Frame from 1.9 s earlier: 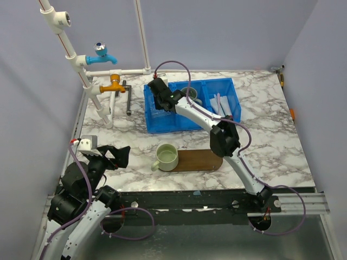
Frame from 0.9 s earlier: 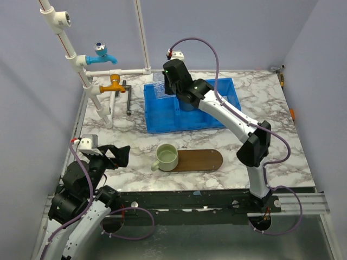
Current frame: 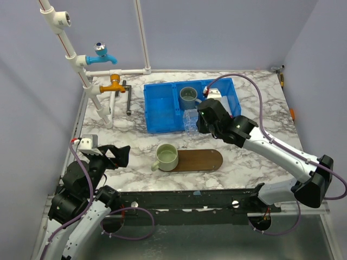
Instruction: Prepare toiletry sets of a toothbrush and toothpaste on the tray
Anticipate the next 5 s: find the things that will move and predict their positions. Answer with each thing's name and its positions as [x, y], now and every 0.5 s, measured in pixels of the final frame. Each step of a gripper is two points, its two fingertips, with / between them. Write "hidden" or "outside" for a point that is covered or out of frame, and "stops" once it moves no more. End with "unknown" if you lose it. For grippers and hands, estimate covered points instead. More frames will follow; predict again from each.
clear textured holder: [195, 122] [197, 141] [192, 152] [191, 155] stops
robot's right gripper: [198, 123]/[201, 123] [199, 141]/[202, 141] [194, 152]/[196, 151] [192, 155]/[194, 155] [192, 157]/[194, 157] [191, 157]/[193, 157] [188, 156]/[193, 156] [185, 149]/[192, 149] [188, 125]/[195, 124] [189, 107]/[200, 105] [184, 101]/[193, 97]

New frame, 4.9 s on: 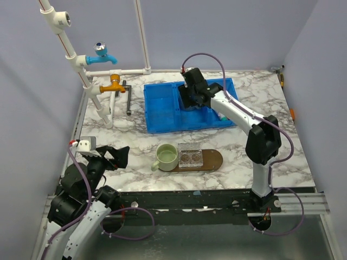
grey mug: [189, 99] [189, 99] [189, 99] [189, 99] [189, 100] [190, 102] [192, 100] [201, 101] [214, 119] [219, 139] [217, 153]
robot's right gripper: [186, 103]/[195, 100] [182, 95]/[189, 91] [182, 101]/[189, 98] [182, 102]/[186, 100] [182, 102]/[185, 101] [183, 102]/[183, 102] [187, 97]/[187, 97] [195, 95]/[195, 95] [211, 115]/[211, 115] [213, 137]/[213, 137] [210, 150]/[210, 150]

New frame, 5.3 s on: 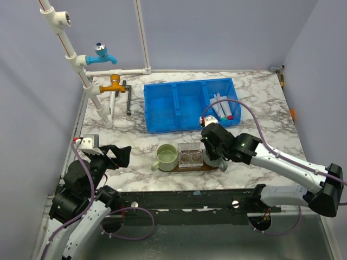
robot's right gripper: [208, 152]/[208, 152] [207, 154]/[207, 154] [206, 154]/[206, 154] [205, 154]/[205, 154] [204, 154]/[206, 153] [203, 148]/[207, 146] [203, 132]/[209, 131] [210, 116]/[216, 115] [217, 108]/[222, 108] [220, 109]/[224, 109] [221, 108]/[225, 109]

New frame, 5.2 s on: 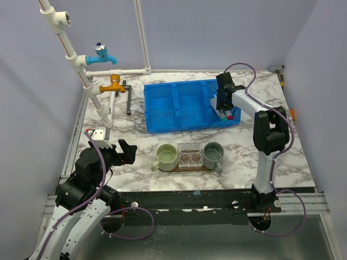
toothpaste tube with green cap: [218, 109] [218, 109] [218, 109] [218, 109] [218, 109] [218, 109] [217, 109] [216, 109] [213, 107] [204, 97] [196, 88]
robot's left gripper: [116, 145]/[136, 146] [117, 145]/[136, 146] [117, 145]/[136, 146] [117, 145]/[136, 146] [117, 145]/[136, 146] [117, 145]/[136, 146] [117, 145]/[136, 146] [117, 145]/[136, 146] [117, 145]/[136, 146] [120, 143]/[139, 144] [131, 133]/[149, 138]
robot's right gripper: [220, 109]/[224, 110] [219, 109]/[223, 109] [217, 107]/[218, 108] [215, 109]/[217, 109] [216, 109]/[219, 109] [217, 110]/[223, 111] [216, 112]/[223, 112] [214, 116]/[220, 116] [216, 111]/[219, 112] [219, 93]/[223, 93] [197, 94]/[199, 94]

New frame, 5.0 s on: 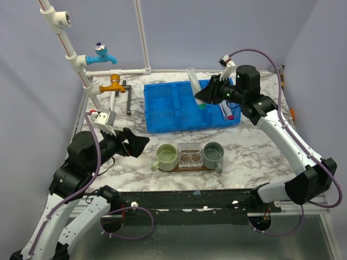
toothpaste tube with green cap: [196, 88] [179, 98] [163, 105] [155, 110] [150, 111] [146, 113] [145, 116] [146, 120] [146, 125] [146, 135] [147, 139]
robot's left gripper: [131, 133]/[149, 138] [145, 135]/[157, 143] [151, 136]/[157, 146] [152, 128]/[155, 140] [157, 129]/[156, 140] [159, 132]/[157, 141] [158, 132]/[157, 139] [159, 134]/[158, 138] [156, 141]/[158, 144] [148, 151]/[151, 155] [144, 155]/[147, 159]
robot's right gripper: [197, 95]/[199, 94] [173, 108]/[173, 107] [161, 114]/[160, 113] [154, 122]/[152, 121] [148, 122]/[146, 120] [146, 123]/[144, 121] [144, 127]/[142, 125] [144, 131]/[142, 127] [149, 124]/[151, 115] [145, 116]/[154, 107] [146, 131]/[154, 124]

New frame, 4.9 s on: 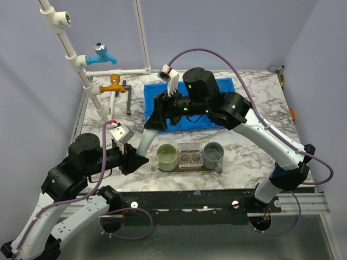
toothpaste tube with green cap: [147, 139] [147, 140] [146, 141] [146, 142] [146, 142] [150, 142] [167, 138] [185, 136] [190, 140] [188, 144] [186, 147]
robot's left gripper: [145, 154]/[149, 159] [143, 155]/[146, 159] [140, 157]/[144, 161] [141, 157]/[145, 161] [141, 158]/[145, 162] [142, 158]/[146, 162] [145, 154]/[155, 166] [142, 147]/[157, 161] [135, 146]/[152, 157] [133, 148]/[150, 158] [133, 149]/[150, 159]
robot's right gripper: [145, 126]/[154, 118] [148, 136]/[153, 132] [149, 143]/[152, 141] [147, 143]/[151, 140] [147, 141]/[150, 139] [151, 140]/[151, 140] [167, 135]/[167, 135] [187, 130]/[187, 130] [191, 138]/[191, 138] [190, 136]/[190, 136] [186, 140]/[186, 140]

